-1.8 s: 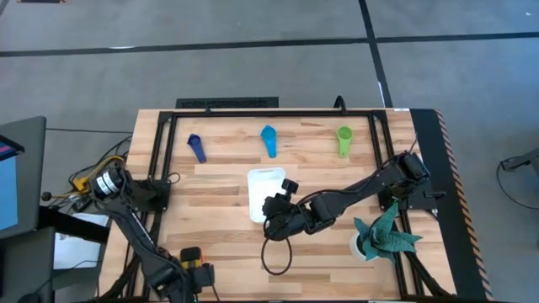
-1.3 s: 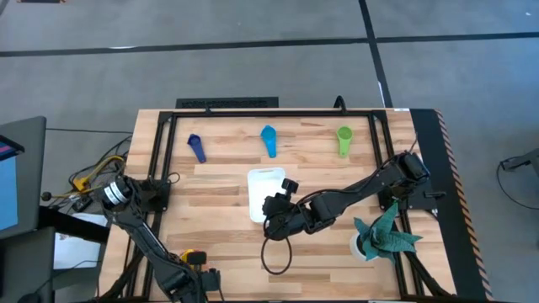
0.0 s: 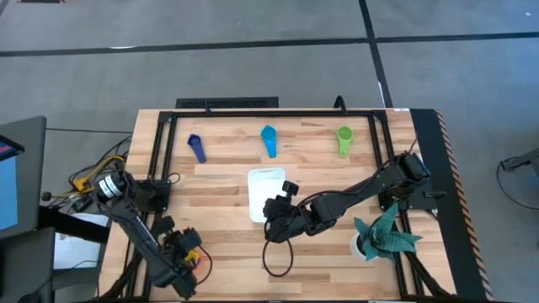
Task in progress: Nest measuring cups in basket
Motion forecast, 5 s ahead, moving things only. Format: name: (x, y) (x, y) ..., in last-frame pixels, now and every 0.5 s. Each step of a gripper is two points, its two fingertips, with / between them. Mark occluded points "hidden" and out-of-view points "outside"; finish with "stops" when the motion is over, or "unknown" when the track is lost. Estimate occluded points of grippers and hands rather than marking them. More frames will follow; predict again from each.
yellow measuring cup: (189, 260) hidden (184, 268) (184, 268) (185, 268) (190, 276) (190, 277) (190, 276) (193, 271) (205, 245) (214, 231)
red-orange measuring cup: (190, 263) hidden (188, 268) (188, 268) (189, 269) (193, 274) (193, 275) (193, 275) (195, 270) (208, 244) (217, 231)
robot's left gripper: (176, 230)/(176, 230) (187, 240)/(187, 240) (202, 228)/(202, 228) (182, 228)/(182, 228) (181, 245)/(181, 245) (193, 260)/(193, 260) (195, 246)/(195, 246) (202, 252)/(202, 260) (197, 260)/(198, 270) (210, 235)/(211, 236) (213, 218)/(218, 225)
robot's right gripper: (263, 208)/(266, 202) (264, 208)/(267, 202) (265, 214)/(267, 208) (258, 223)/(259, 217) (242, 245)/(242, 238) (238, 248)/(238, 241) (242, 247)/(242, 240) (258, 228)/(258, 221) (261, 226)/(261, 219) (270, 221)/(271, 214) (283, 219)/(285, 213)

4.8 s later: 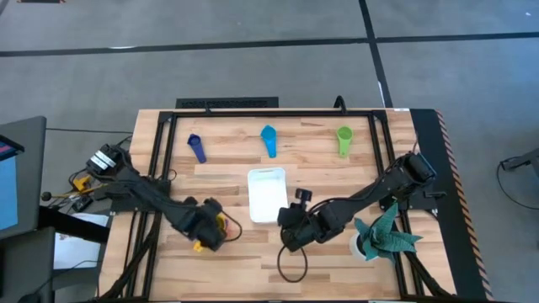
robot's left gripper: (211, 218)/(215, 223) (214, 216)/(220, 223) (188, 213)/(194, 220) (198, 223)/(201, 227) (208, 232)/(210, 234) (211, 235)/(212, 236) (208, 231)/(209, 232) (211, 210)/(212, 211) (213, 167)/(215, 169) (228, 146)/(234, 151) (228, 155)/(234, 161)
robot's right gripper: (282, 215)/(284, 209) (262, 234)/(263, 228) (236, 240)/(236, 240) (226, 265)/(226, 265) (224, 253)/(224, 253) (220, 246)/(220, 246) (228, 246)/(228, 246) (256, 226)/(256, 225) (290, 192)/(290, 190) (318, 156)/(322, 152) (339, 140)/(349, 137)

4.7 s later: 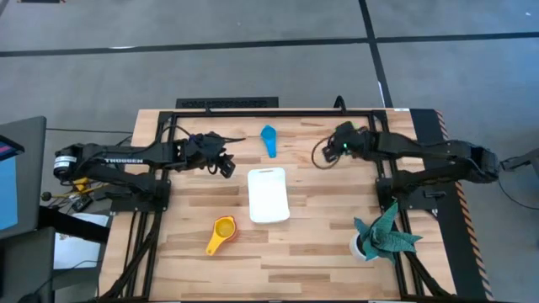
green measuring cup: hidden (344, 140) (337, 137) (330, 133) (327, 132) (326, 133) (316, 140) (293, 152) (278, 161) (272, 164) (265, 171)
robot's left gripper: (227, 149)/(233, 154) (229, 157)/(235, 164) (225, 167)/(231, 173) (223, 167)/(229, 174) (223, 170)/(229, 177) (223, 169)/(230, 176) (227, 169)/(234, 176) (253, 176)/(258, 184) (268, 176)/(273, 186) (267, 171)/(271, 177) (263, 180)/(263, 180)
robot's right gripper: (329, 142)/(337, 138) (343, 138)/(353, 136) (345, 138)/(355, 136) (340, 132)/(348, 131) (329, 124)/(337, 125) (332, 128)/(336, 128) (318, 127)/(318, 127) (294, 139)/(294, 138) (282, 153)/(282, 153) (277, 156)/(277, 156) (271, 167)/(273, 165)

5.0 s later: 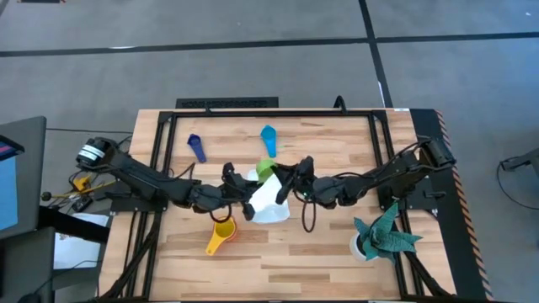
green measuring cup: (265, 171) (248, 179) (237, 190) (227, 207) (216, 223) (216, 229) (218, 232) (219, 233) stops
robot's left gripper: (263, 180)/(263, 180) (245, 194)/(245, 194) (233, 207)/(233, 207) (218, 236)/(218, 236) (212, 239)/(212, 239) (214, 248)/(214, 248) (215, 245)/(215, 245) (213, 248)/(214, 249) (210, 238)/(210, 238) (214, 199)/(215, 199) (228, 145)/(230, 147)
robot's right gripper: (271, 167)/(273, 165) (273, 190)/(276, 181) (283, 183)/(285, 177) (291, 173)/(293, 170) (293, 174)/(295, 170) (293, 175)/(295, 171) (293, 175)/(295, 172) (293, 176)/(295, 172) (293, 177)/(295, 173) (293, 179)/(295, 176) (290, 184)/(292, 181)

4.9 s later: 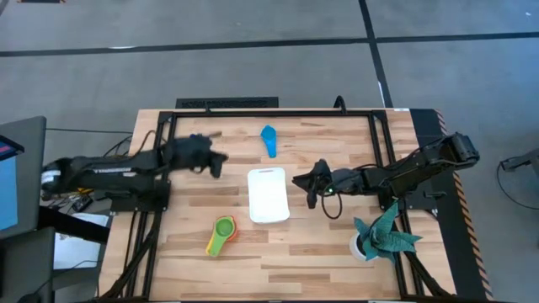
light blue measuring cup: (269, 140) (269, 140) (269, 140) (270, 140) (268, 142) (257, 145) (235, 170) (229, 196) (223, 220) (220, 235) (222, 236)
robot's left gripper: (227, 155)/(228, 157) (245, 130)/(247, 132) (259, 123)/(263, 125) (263, 127)/(267, 129) (264, 132)/(267, 134) (259, 133)/(260, 133) (238, 156)/(238, 156) (233, 176)/(233, 177) (224, 213)/(224, 214) (223, 220)/(223, 220) (216, 209)/(219, 215)
robot's right gripper: (291, 182)/(293, 178) (293, 191)/(294, 188) (295, 192)/(296, 191) (297, 192)/(297, 192) (297, 192)/(297, 192) (297, 193)/(297, 192) (299, 185)/(299, 184) (287, 180)/(287, 180) (253, 203)/(254, 200) (250, 206)/(251, 202) (251, 208)/(252, 202)

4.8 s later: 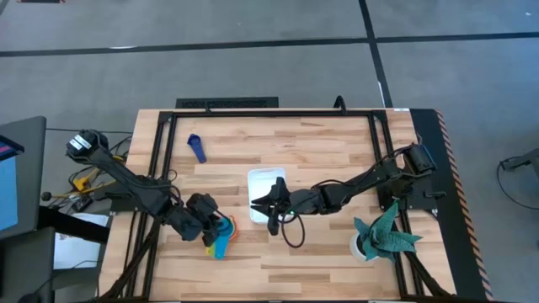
dark purple measuring cup: (197, 147) (197, 147) (197, 147) (198, 148) (200, 149) (208, 157) (222, 173) (229, 187) (233, 195) (233, 213) (221, 226)
robot's left gripper: (222, 219)/(224, 224) (203, 173)/(208, 178) (194, 140)/(201, 144) (187, 134)/(194, 136) (190, 137)/(194, 139) (202, 142)/(202, 142) (218, 158)/(218, 158) (226, 173)/(226, 173) (232, 182)/(232, 182) (231, 200)/(232, 202) (222, 218)/(222, 218)
robot's right gripper: (250, 207)/(252, 202) (252, 208)/(254, 203) (257, 213)/(259, 207) (259, 210)/(261, 204) (261, 210)/(263, 204) (254, 200)/(257, 195) (240, 197)/(245, 187) (233, 196)/(237, 188) (234, 198)/(235, 196) (235, 214)/(235, 214) (220, 236)/(220, 236)

